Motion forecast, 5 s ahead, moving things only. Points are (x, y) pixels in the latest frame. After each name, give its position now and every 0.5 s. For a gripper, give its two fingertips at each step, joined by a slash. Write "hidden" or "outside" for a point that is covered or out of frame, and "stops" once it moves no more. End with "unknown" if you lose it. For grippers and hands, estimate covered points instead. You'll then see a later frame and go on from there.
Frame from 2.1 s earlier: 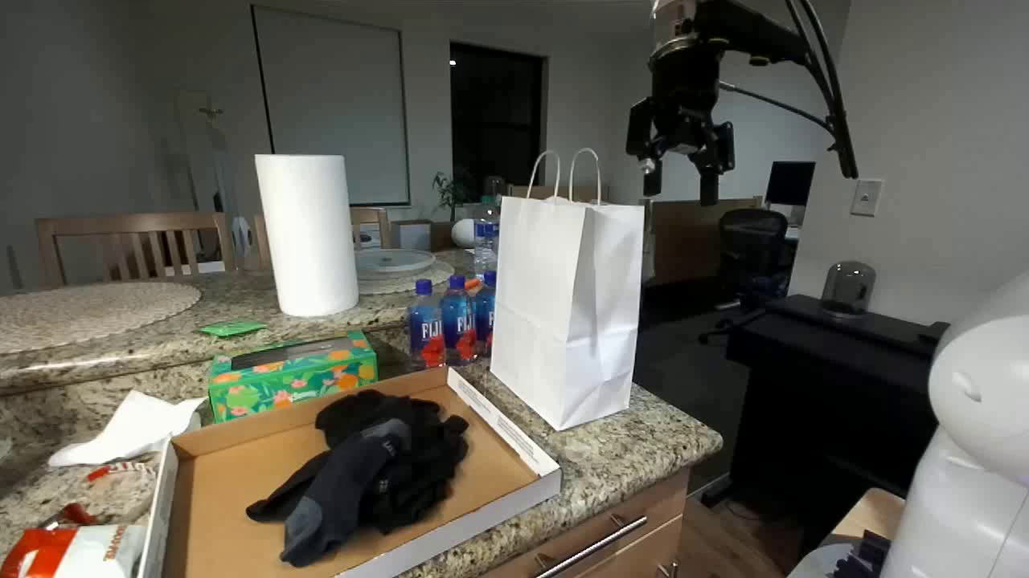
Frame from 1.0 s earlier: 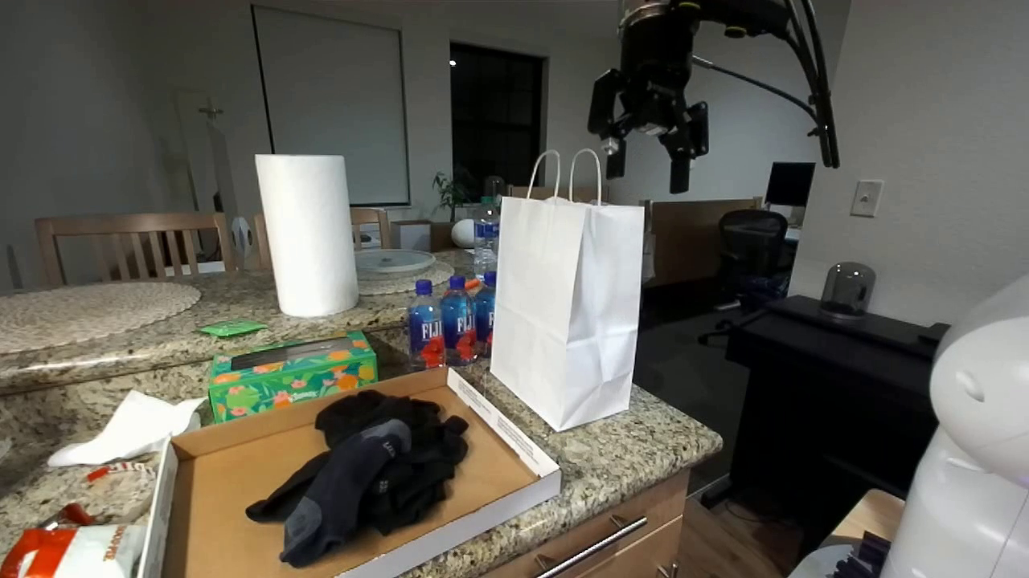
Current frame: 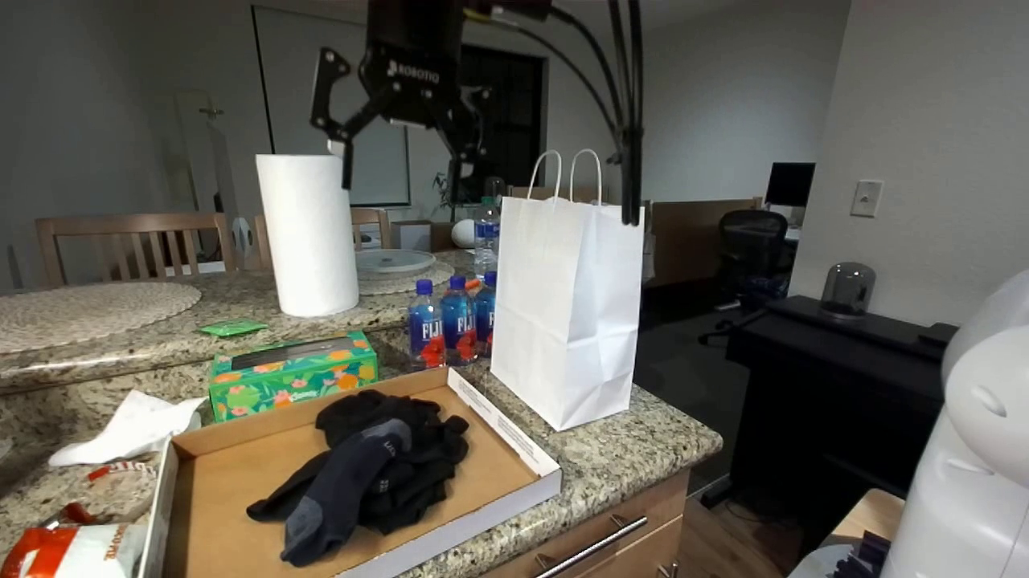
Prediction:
black and gray sock bundle: (357, 487) (357, 487) (357, 487) (357, 487) (355, 488) (357, 484) (356, 412) (355, 336) (354, 260) (408, 157) (462, 54)
gripper: (448, 200)/(353, 189) (438, 307)/(354, 317) (411, 382)/(330, 391) (411, 432)/(338, 434) (412, 482)/(348, 486) (390, 480)/(360, 482) (372, 462)/(357, 464) (378, 361)/(360, 365) (369, 205)/(349, 207) (387, 88)/(367, 87) outside

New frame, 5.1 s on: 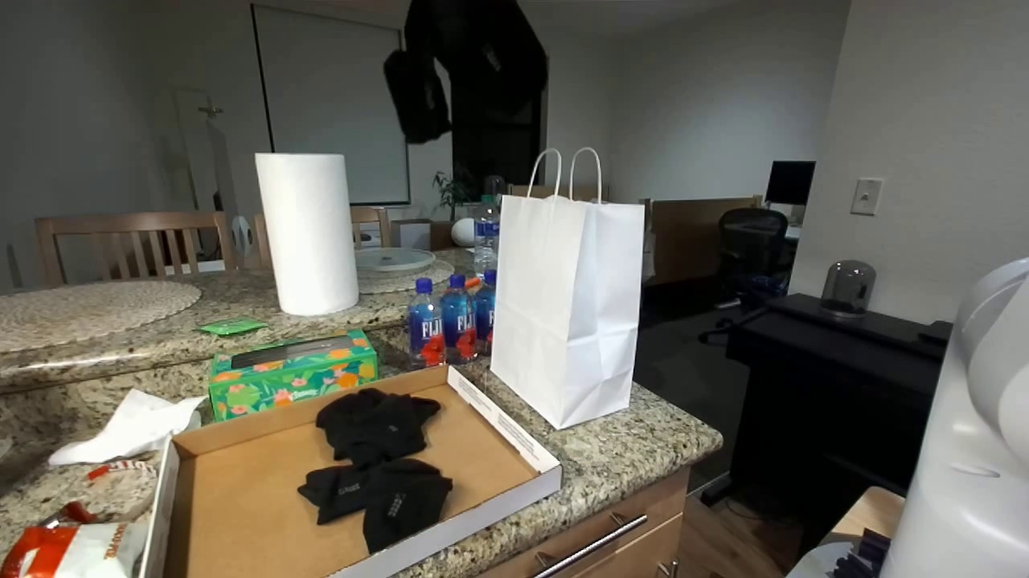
black and gray sock bundle: (469, 40) (553, 21) (585, 22) (587, 34) (601, 64) (583, 91) (562, 98) (562, 117) (570, 137) (563, 143) (563, 166)
gripper: outside outside outside outside (607, 10)/(597, 9) (588, 51)/(578, 50) (556, 54)/(547, 53) (558, 84)/(549, 83) (568, 100)/(559, 98) (564, 102)/(555, 98) (569, 135)/(560, 131)

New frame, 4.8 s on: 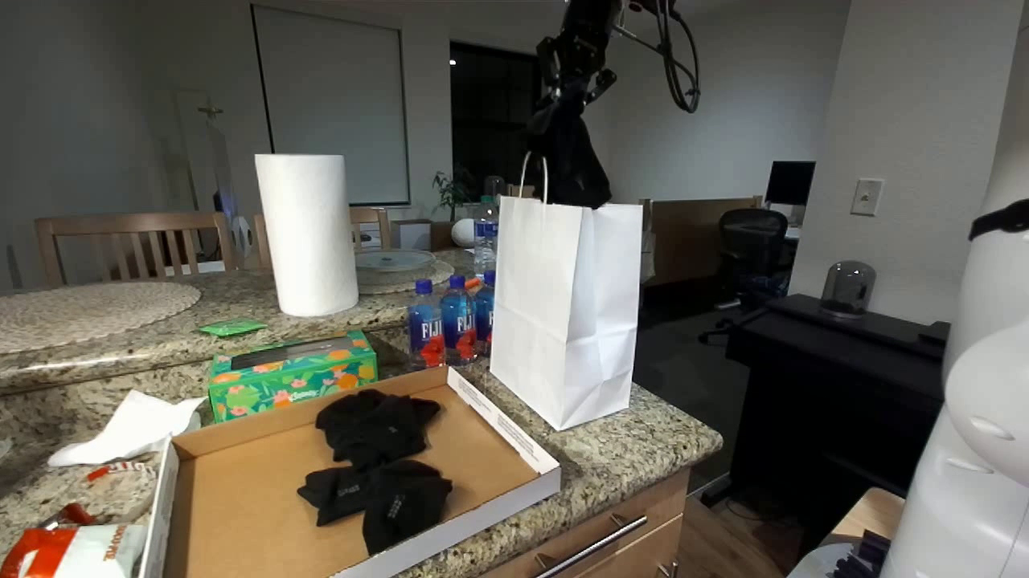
gripper: (568, 125)/(559, 121) (577, 140)/(553, 131) (589, 138)/(542, 119) (588, 106)/(538, 88) (531, 61)/(475, 43) (459, 100)/(385, 81) (461, 109)/(387, 91) (409, 202)/(331, 196) (407, 294)/(331, 300) (411, 320)/(338, 327) (409, 364)/(337, 376)

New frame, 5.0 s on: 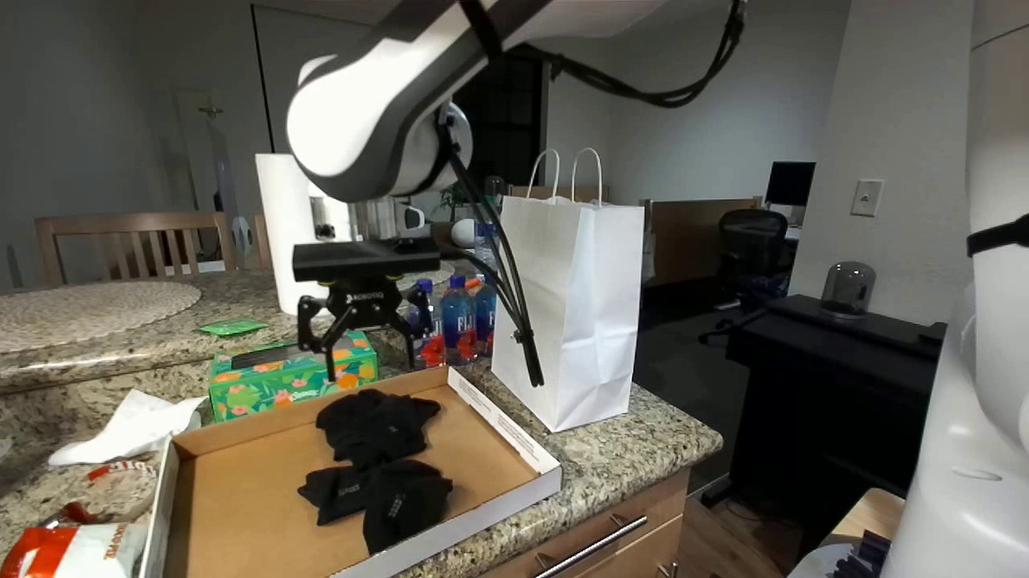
black socks: (376, 425) (376, 426) (378, 429) (381, 432) (386, 429) (380, 391) (389, 282) (435, 156) (492, 116) (531, 116) (541, 153)
gripper: (409, 364)/(337, 376) (396, 411)/(331, 426) (392, 431)/(334, 446) (384, 435)/(355, 443) (387, 436)/(378, 440) (384, 387)/(374, 390) (388, 279)/(377, 282) (438, 143)/(428, 145) (495, 85)/(486, 85) (536, 106)/(529, 104) (548, 153)/(542, 151)

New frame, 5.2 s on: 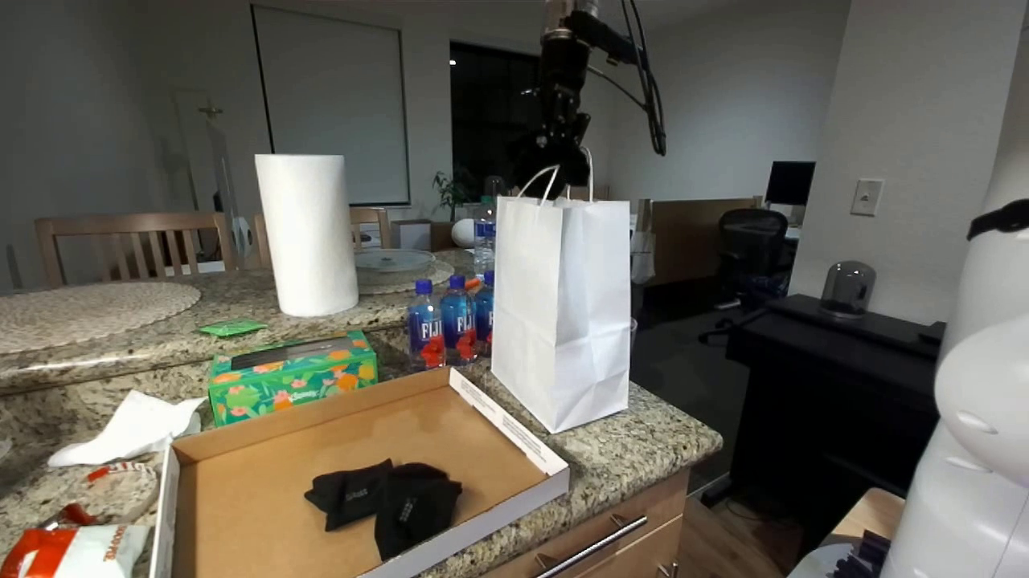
black socks: (545, 167) (542, 175) (540, 182) (540, 182) (540, 183) (540, 183) (540, 183) (540, 185) stops
gripper: (552, 167)/(546, 166) (556, 185)/(535, 180) (564, 180)/(525, 170) (554, 152)/(514, 136) (519, 101)/(477, 76) (453, 128)/(402, 131) (462, 157)/(415, 184) (517, 178)/(477, 216) (520, 190)/(482, 230) (506, 197)/(466, 231) (505, 196)/(462, 226)

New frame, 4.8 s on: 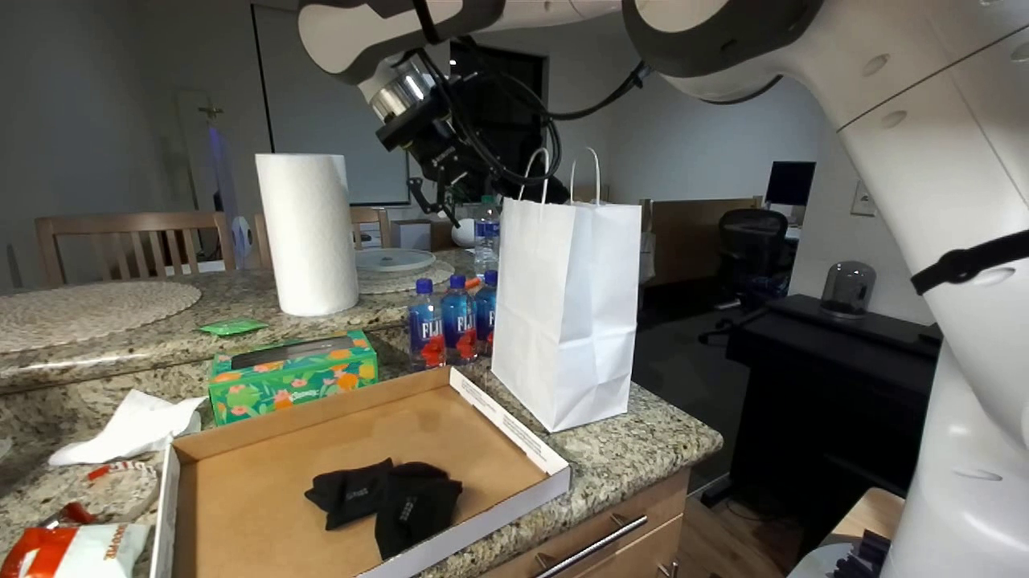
gripper: (503, 194)/(462, 225) (500, 202)/(456, 226) (481, 189)/(437, 200) (488, 179)/(447, 189) (486, 177)/(443, 183) (511, 163)/(468, 168) (534, 156)/(492, 162) (541, 145)/(499, 149) (507, 141)/(463, 139) (498, 164)/(452, 165) (505, 174)/(459, 178)

